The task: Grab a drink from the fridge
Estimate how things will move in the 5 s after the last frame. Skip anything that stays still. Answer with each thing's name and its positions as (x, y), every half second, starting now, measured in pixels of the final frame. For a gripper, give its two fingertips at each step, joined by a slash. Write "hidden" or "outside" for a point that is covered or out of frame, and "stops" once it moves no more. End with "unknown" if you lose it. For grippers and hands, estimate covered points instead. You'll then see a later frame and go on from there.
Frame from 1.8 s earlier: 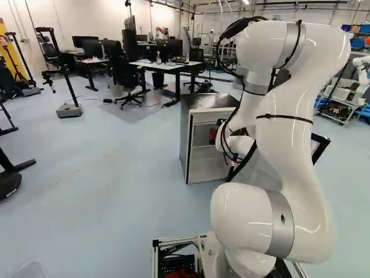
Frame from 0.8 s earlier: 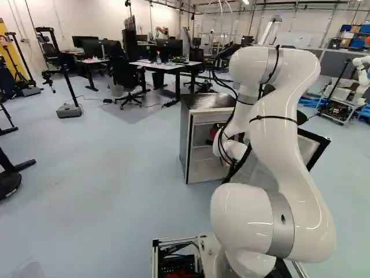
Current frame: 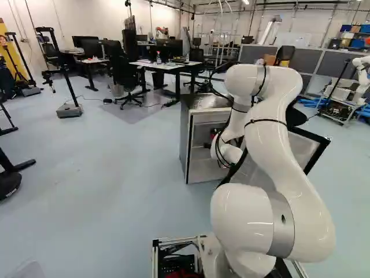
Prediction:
robot's right gripper: (206, 144)/(223, 144) (205, 143)/(222, 143) (207, 141)/(223, 141) (208, 140)/(224, 140) (209, 140)/(225, 140) (210, 139)/(225, 139) (211, 137)/(226, 137) stops

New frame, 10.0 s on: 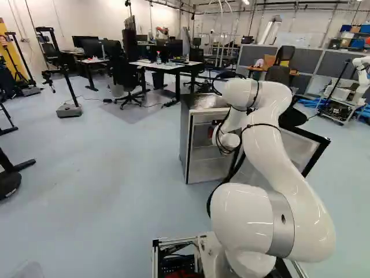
robot's right gripper: (213, 136)/(219, 135) (211, 139)/(217, 139) (210, 140)/(216, 140) (208, 140)/(215, 140) (207, 141)/(214, 140) (207, 139)/(215, 138) (209, 132)/(217, 132) (212, 126)/(220, 126) (212, 118)/(220, 118) (212, 109)/(220, 109) (213, 103)/(220, 103)

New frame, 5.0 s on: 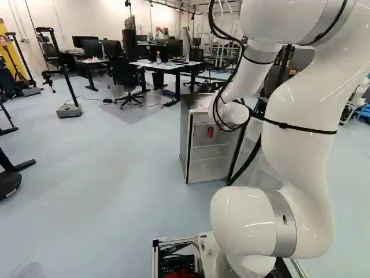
robot's right gripper: (213, 103)/(220, 103) (213, 100)/(221, 100) (213, 97)/(220, 97) (213, 98)/(220, 98) (212, 96)/(219, 96) (212, 96)/(219, 96) (211, 96)/(221, 96) (207, 97)/(225, 96) (209, 99)/(227, 99) (214, 101)/(233, 102) (223, 107)/(243, 109)

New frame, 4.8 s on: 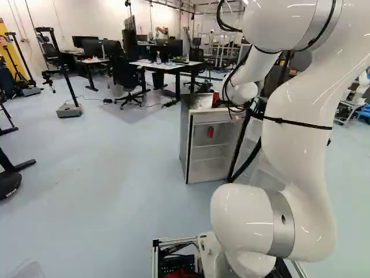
robot's right gripper: (219, 105)/(240, 106) (228, 111)/(249, 113) (236, 116)/(259, 119) (244, 115)/(269, 119) (253, 110)/(278, 114) (261, 108)/(286, 112) (267, 109)/(292, 114) (271, 112)/(297, 118) (275, 113)/(300, 119) (278, 112)/(303, 119) (279, 118)/(303, 124)

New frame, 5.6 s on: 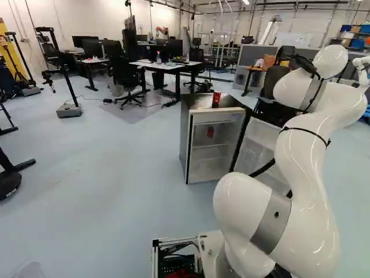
mini fridge door: (276, 158) (274, 158) (272, 159) (270, 160) (266, 160) (262, 162) (255, 163) (248, 163) (241, 164) (236, 164) (230, 164)
robot's right gripper: (279, 123)/(303, 131) (278, 127)/(302, 135) (276, 129)/(301, 137) (274, 131)/(299, 139) (272, 131)/(297, 140) (270, 132)/(295, 141) (266, 134)/(292, 142) (262, 135)/(288, 144) (257, 137)/(283, 146) (252, 139)/(278, 147) (247, 140)/(273, 147)

